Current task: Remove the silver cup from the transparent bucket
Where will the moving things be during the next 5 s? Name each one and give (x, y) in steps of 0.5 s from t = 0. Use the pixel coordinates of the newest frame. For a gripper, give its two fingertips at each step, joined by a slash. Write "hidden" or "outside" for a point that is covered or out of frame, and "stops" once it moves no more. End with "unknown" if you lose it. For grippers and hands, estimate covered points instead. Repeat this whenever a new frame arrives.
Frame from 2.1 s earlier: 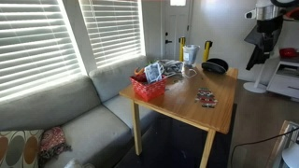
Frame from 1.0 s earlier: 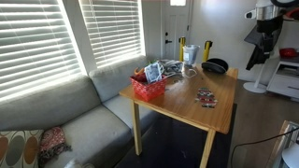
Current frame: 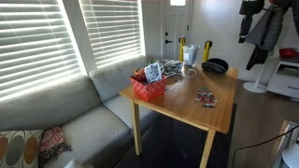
silver cup: (190, 55) (190, 55) (190, 55) (190, 55) (190, 55) (190, 55) (190, 55) (190, 55) (190, 55) (191, 52) (191, 49)
gripper: (242, 36)/(242, 43) (222, 32)/(218, 36) (217, 32)/(213, 37) (216, 32)/(212, 37) (207, 38)/(202, 42) (202, 41)/(197, 43) (197, 43)/(193, 44) (193, 45)/(190, 46) (192, 47)/(189, 48) stops

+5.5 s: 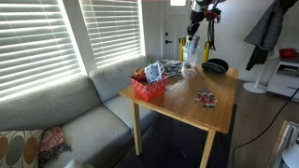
silver cup: (192, 45) (192, 29) (185, 32) (178, 35) (173, 40) (168, 50) (165, 59) (164, 66) (164, 67) stops
gripper: (191, 40)/(191, 40) (192, 25)/(192, 25) (185, 21)/(185, 21) (179, 29)/(179, 29) (178, 31)/(178, 31) (171, 46)/(171, 47) (169, 58)/(169, 59) (169, 62)/(169, 63) (168, 64)/(169, 64) (168, 65)/(169, 67) (166, 58)/(173, 63)

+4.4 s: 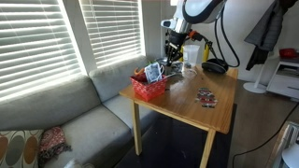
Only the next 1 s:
gripper: (168, 66)/(169, 66) (166, 61)/(171, 65) (180, 41)/(188, 47)

